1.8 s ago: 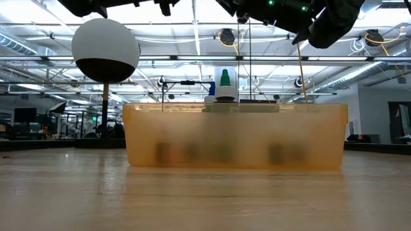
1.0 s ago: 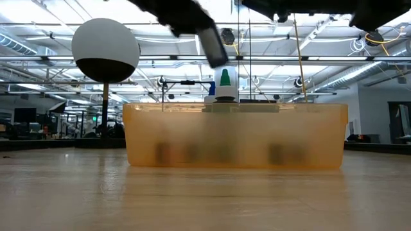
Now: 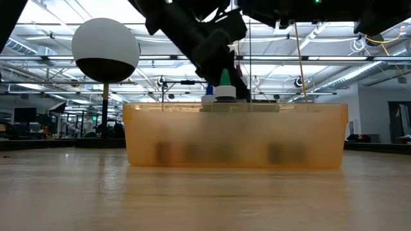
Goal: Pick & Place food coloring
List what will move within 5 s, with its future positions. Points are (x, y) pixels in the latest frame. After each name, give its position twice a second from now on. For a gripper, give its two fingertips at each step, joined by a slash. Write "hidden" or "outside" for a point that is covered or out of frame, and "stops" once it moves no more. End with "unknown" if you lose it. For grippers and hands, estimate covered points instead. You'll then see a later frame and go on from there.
purple-capped food coloring bottle: (243, 104) (244, 109) (245, 115) (246, 118) stops
robot's left gripper: (250, 94)/(252, 93) (250, 98)/(252, 97) (253, 108)/(255, 106) (255, 112)/(259, 109) (248, 51)/(250, 36) (155, 20)/(148, 3) (114, 53)/(106, 37) (110, 69)/(106, 53) stops
robot's right gripper: (238, 2)/(244, 11) (238, 0)/(244, 10) outside/(244, 9) outside/(244, 9) outside/(247, 1) outside outside outside outside outside outside

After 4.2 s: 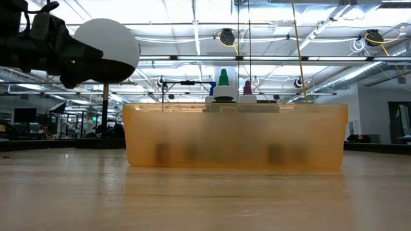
black-capped food coloring bottle: hidden hidden hidden hidden hidden hidden hidden hidden hidden (281, 92) (283, 109)
robot's right gripper: outside outside outside outside outside outside/(349, 12) outside outside (279, 40)/(280, 42) (282, 82)/(284, 82) (283, 104)/(286, 104)

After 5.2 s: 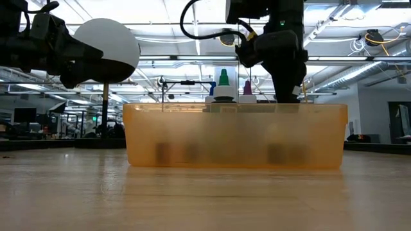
robot's right gripper: (286, 104)/(288, 105) (279, 103)/(285, 105) (283, 70)/(289, 76) outside/(313, 6) (333, 4)/(333, 17) outside (328, 2)/(317, 16) (328, 44)/(315, 55) (327, 56)/(315, 66) stops

